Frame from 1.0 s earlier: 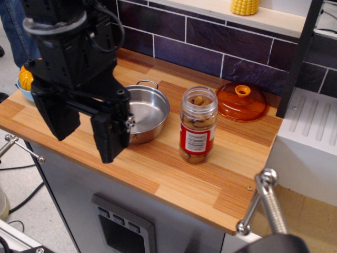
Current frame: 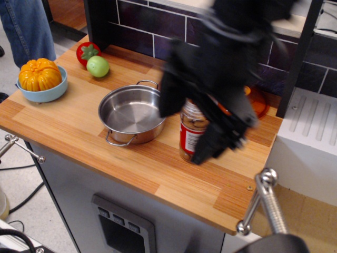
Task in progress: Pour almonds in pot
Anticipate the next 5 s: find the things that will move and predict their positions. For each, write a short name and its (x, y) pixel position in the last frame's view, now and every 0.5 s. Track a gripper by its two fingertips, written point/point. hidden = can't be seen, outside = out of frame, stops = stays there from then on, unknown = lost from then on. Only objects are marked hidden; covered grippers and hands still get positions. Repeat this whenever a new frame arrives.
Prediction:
clear almond jar with red label: (198, 126) (198, 126) (198, 126) (196, 126) (191, 126) (182, 125) (170, 125) (168, 122) (171, 119) (173, 115) (173, 111)
black robot gripper: (164, 115)/(197, 162) (240, 124)/(244, 166) (265, 140)/(254, 173) (235, 123)/(222, 155) (209, 111)/(195, 142) (189, 111)/(174, 140) (166, 112)/(151, 140) (169, 115)/(153, 142) (177, 122)/(160, 144) (182, 118)/(165, 139) (180, 110)/(162, 130)

